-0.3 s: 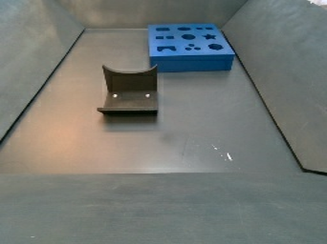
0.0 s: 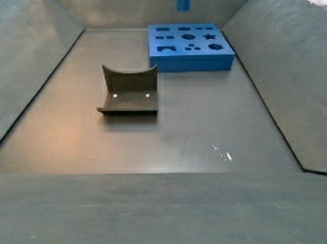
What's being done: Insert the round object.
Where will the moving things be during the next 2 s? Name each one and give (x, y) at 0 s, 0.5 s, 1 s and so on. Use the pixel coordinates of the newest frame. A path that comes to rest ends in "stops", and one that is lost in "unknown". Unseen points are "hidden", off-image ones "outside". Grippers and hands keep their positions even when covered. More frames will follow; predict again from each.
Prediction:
blue round peg: (183, 5) (189, 12) (191, 17) (187, 19) (185, 19)

